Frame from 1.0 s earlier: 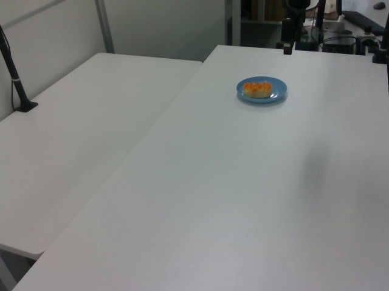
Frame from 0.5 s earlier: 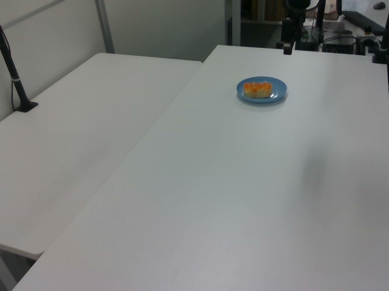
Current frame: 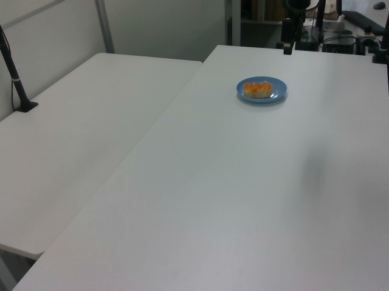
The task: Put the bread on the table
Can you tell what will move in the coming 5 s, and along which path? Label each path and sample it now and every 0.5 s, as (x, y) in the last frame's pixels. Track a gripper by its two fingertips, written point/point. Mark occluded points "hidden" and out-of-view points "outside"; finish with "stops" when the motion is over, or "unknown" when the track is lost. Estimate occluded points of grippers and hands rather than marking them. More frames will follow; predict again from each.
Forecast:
orange-topped bread loaf: (258, 90) (258, 90) (258, 90) (258, 90) (258, 90) (258, 90) (257, 87) (249, 84) (238, 105) (236, 121) (236, 122)
gripper: (296, 42)/(288, 54) (295, 45)/(288, 57) (284, 50)/(277, 62) (278, 64)/(272, 75) (268, 75)/(261, 87) (265, 83)/(259, 95) (262, 90)/(258, 97) (255, 80)/(253, 85) (239, 106)/(236, 112) (241, 117)/(236, 129) (243, 91)/(237, 107)

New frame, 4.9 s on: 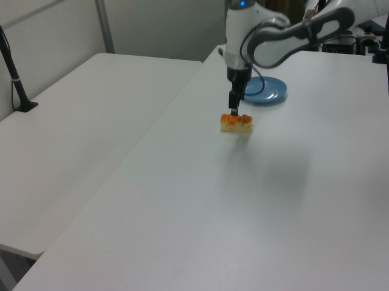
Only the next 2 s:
gripper: (241, 101)/(235, 116) (259, 67)/(253, 81) (282, 41)/(275, 55) (284, 43)/(277, 55) (285, 40)/(277, 52)

